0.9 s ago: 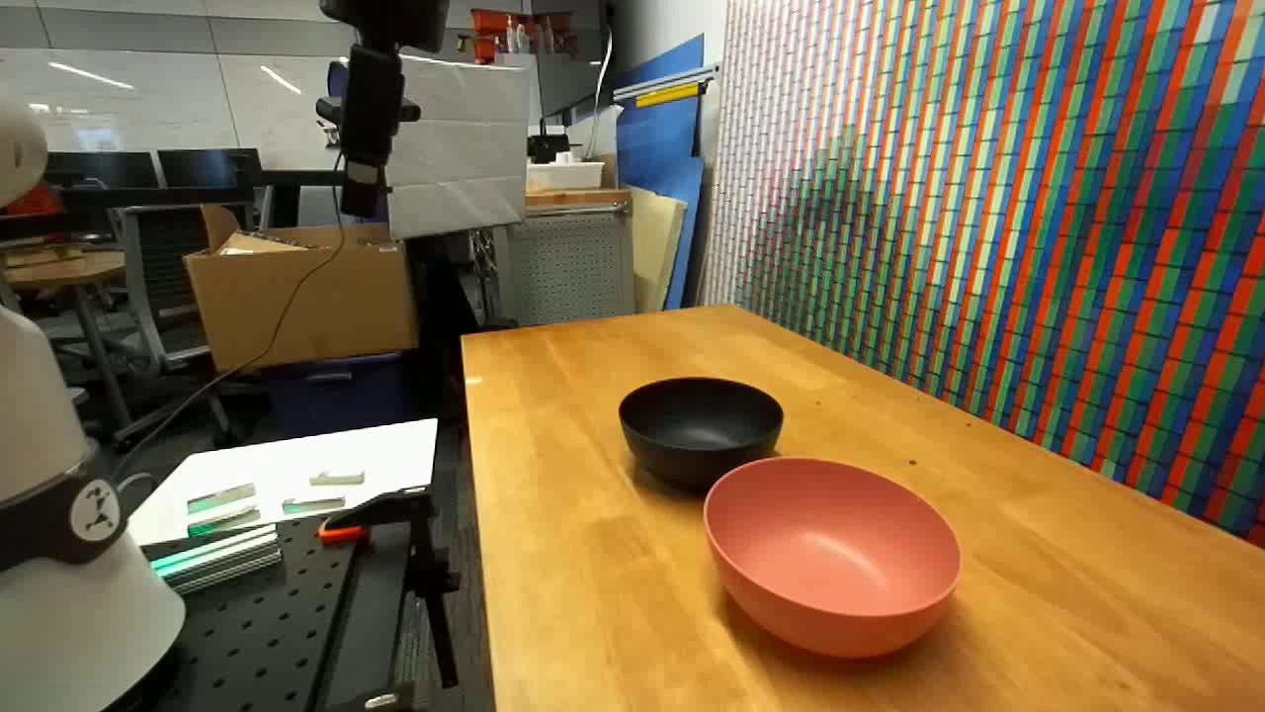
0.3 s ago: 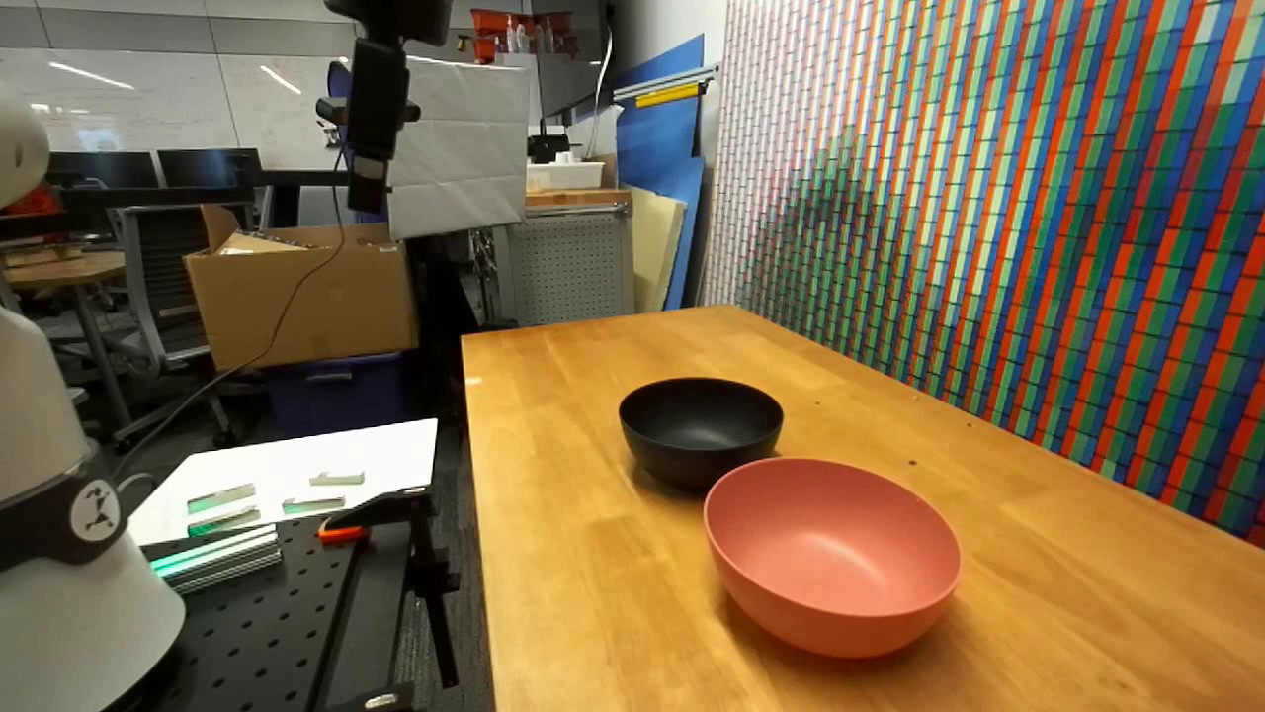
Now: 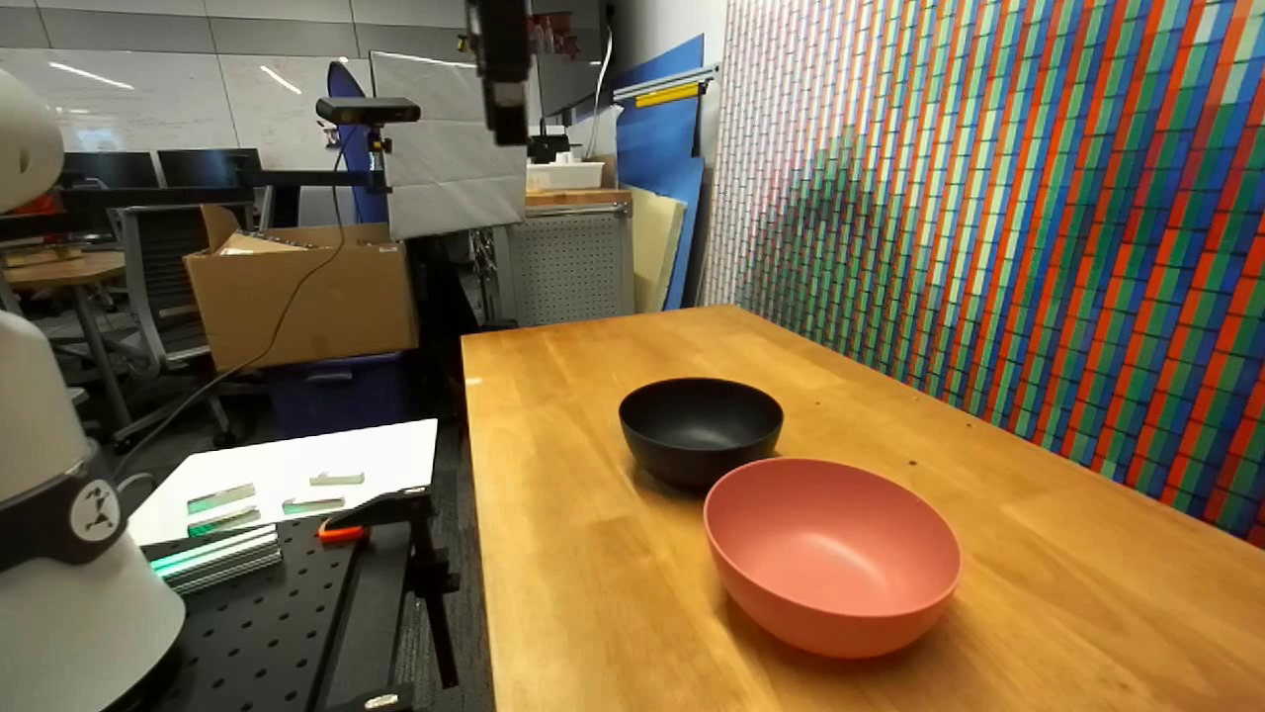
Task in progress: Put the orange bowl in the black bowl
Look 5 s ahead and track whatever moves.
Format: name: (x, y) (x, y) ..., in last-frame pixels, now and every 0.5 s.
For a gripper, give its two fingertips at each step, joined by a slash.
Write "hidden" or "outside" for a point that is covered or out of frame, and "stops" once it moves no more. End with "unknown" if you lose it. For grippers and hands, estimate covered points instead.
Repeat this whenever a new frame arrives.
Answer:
orange bowl: (832, 556) (832, 556) (832, 556) (832, 556) (832, 556) (839, 548) (860, 525) (850, 472) (778, 357) (741, 341) (716, 360)
gripper: (509, 147)/(499, 135) (760, 174)/(711, 178) (844, 335)/(790, 325) (854, 444)/(808, 417) (828, 495)/(792, 464) (815, 511)/(802, 497) (828, 502)/(826, 500) (827, 396)/(825, 395) (752, 294)/(750, 294) (664, 320)/(662, 320) (662, 339)/(660, 339)

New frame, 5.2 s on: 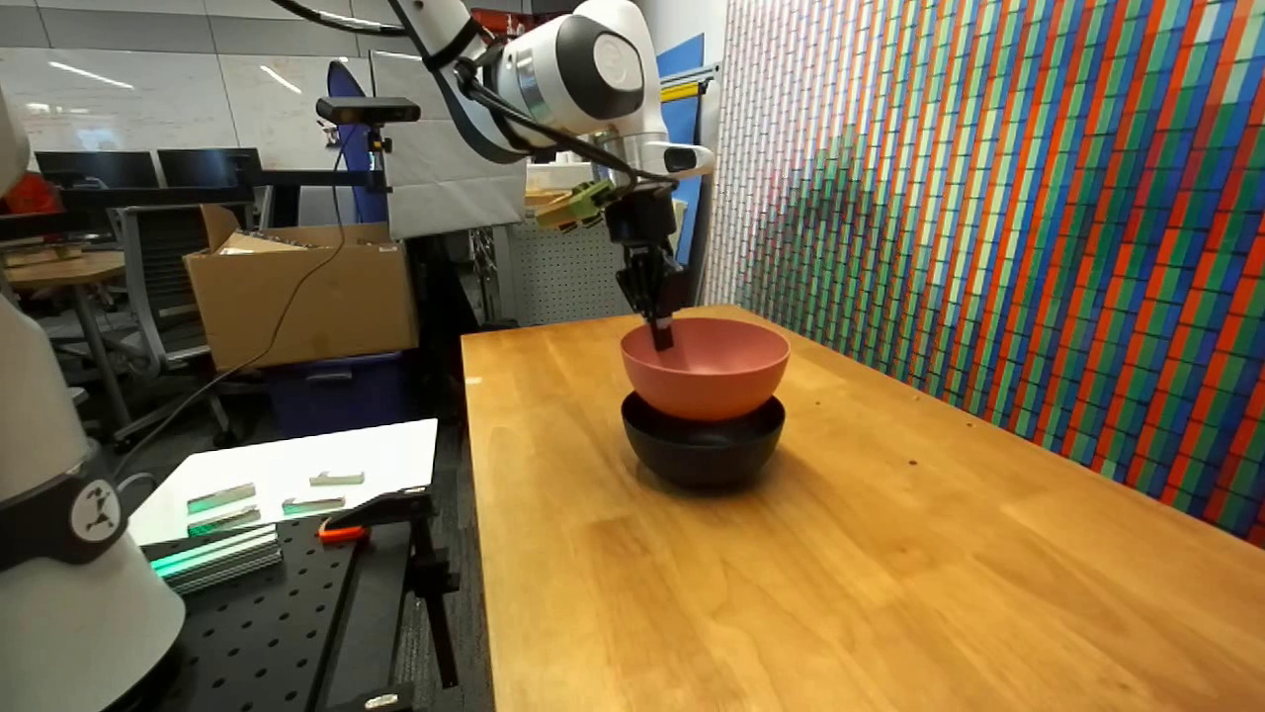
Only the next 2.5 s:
orange bowl: (706, 368) (700, 401) stops
gripper: (665, 348)/(662, 348) (676, 353)/(655, 350) (687, 349)/(650, 340) (718, 279)/(686, 264) (773, 211)/(732, 207) (838, 143)/(780, 153)

